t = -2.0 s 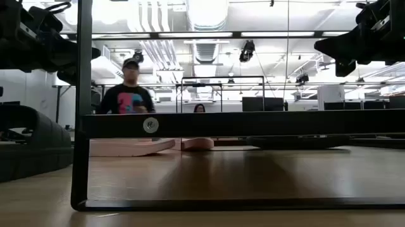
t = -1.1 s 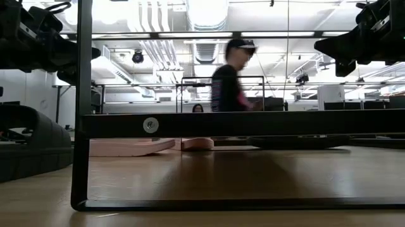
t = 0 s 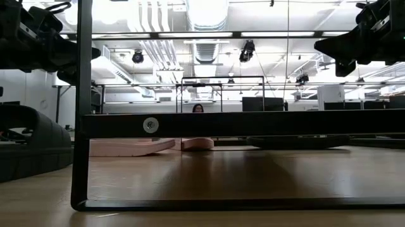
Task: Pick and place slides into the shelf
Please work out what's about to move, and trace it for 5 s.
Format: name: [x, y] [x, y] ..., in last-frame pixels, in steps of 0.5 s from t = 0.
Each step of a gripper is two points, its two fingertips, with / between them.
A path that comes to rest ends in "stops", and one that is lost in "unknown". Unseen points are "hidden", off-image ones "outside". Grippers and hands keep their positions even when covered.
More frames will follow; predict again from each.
robot's left gripper: [98, 61]/[98, 61] [98, 61]/[98, 61] [98, 61]/[98, 61] [98, 62]/[98, 62] [98, 62]/[98, 62] [100, 51]/[100, 51] [100, 50]/[100, 50] [101, 49]/[101, 49] [108, 44]/[108, 44] [120, 31]/[120, 31] outside
robot's right gripper: [315, 47]/[315, 47] [315, 47]/[315, 47] [315, 47]/[315, 47] [315, 45]/[315, 45] [315, 37]/[315, 37] [317, 28]/[316, 28] [317, 23]/[317, 23] [317, 25]/[317, 25] [316, 18]/[316, 18] [309, 4]/[309, 4] outside/[301, 0]

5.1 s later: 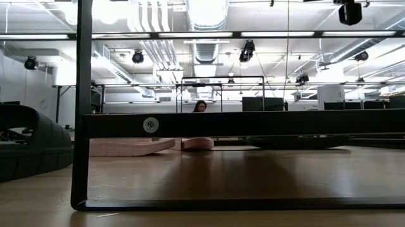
black slide sandal: [298, 136] [298, 136] [298, 136] [298, 136] [298, 136] [298, 136] [298, 136] [298, 136] [298, 136] [298, 135] [296, 124]
robot's right gripper: outside/[303, 2] [305, 19]/[312, 30] [294, 49]/[303, 63] [291, 61]/[301, 74] [292, 91]/[303, 103] [290, 103]/[301, 115] [281, 112]/[291, 123] [278, 117]/[288, 128] [279, 122]/[285, 128] [282, 126]/[282, 126] [282, 117]/[282, 117]

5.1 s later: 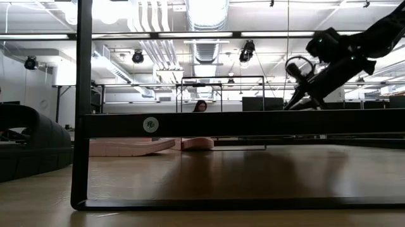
black slide sandal: [296, 122] [296, 88] [287, 51] [268, 35] [255, 34] [236, 40] [229, 53] [231, 69] [230, 80] [224, 91] [223, 100]
robot's right gripper: [283, 112]/[283, 112] [282, 73]/[282, 73] [276, 38]/[276, 38] [260, 18]/[260, 18] [249, 14]/[249, 14] [227, 17]/[227, 17] [218, 32]/[218, 32] [221, 48]/[221, 48] [222, 59]/[222, 59] [212, 75]/[212, 75] [212, 80]/[212, 80]

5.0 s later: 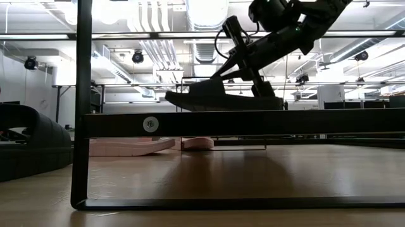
black slide sandal: [223, 100] [223, 109] [224, 114] [222, 117] stops
black metal shelf rack: [238, 119] [241, 119] [247, 119] [250, 119] [251, 119] stops
robot's right gripper: [212, 80]/[212, 80] [212, 89]/[212, 89] [212, 93]/[212, 93] [209, 99]/[210, 99] [208, 104]/[208, 104] [208, 103]/[209, 105] [206, 99]/[213, 110] [207, 93]/[214, 105] [210, 94]/[217, 105] [219, 94]/[227, 105] [232, 75]/[240, 86]

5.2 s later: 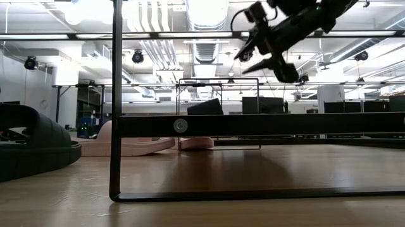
robot's left gripper: outside outside outside outside [65, 10]/[65, 8] [42, 42]/[31, 12] [21, 82]/[7, 53] [31, 105]/[20, 78] [22, 121]/[10, 93] [25, 119]/[12, 90] [24, 119]/[12, 90]
robot's right gripper: [235, 60]/[242, 71] [233, 40]/[239, 54] [218, 8]/[222, 23] outside/[224, 10] outside/[223, 4] outside/[223, 4] outside/[223, 3] outside/[223, 2] outside stops

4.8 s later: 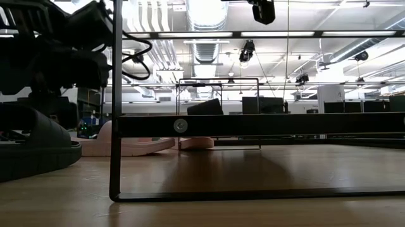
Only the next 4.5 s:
black slide sandal: [32, 145] [32, 145] [32, 145] [32, 145] [32, 145] [32, 145] [32, 144] [32, 141] [32, 132] [36, 106]
robot's left gripper: [23, 122]/[10, 94] [40, 115]/[31, 90] [38, 124]/[29, 99] [40, 121]/[31, 94] [39, 123]/[30, 95] [47, 126]/[39, 100] [34, 125]/[27, 97] [42, 130]/[34, 101] [28, 106]/[28, 104] [41, 71]/[41, 71]

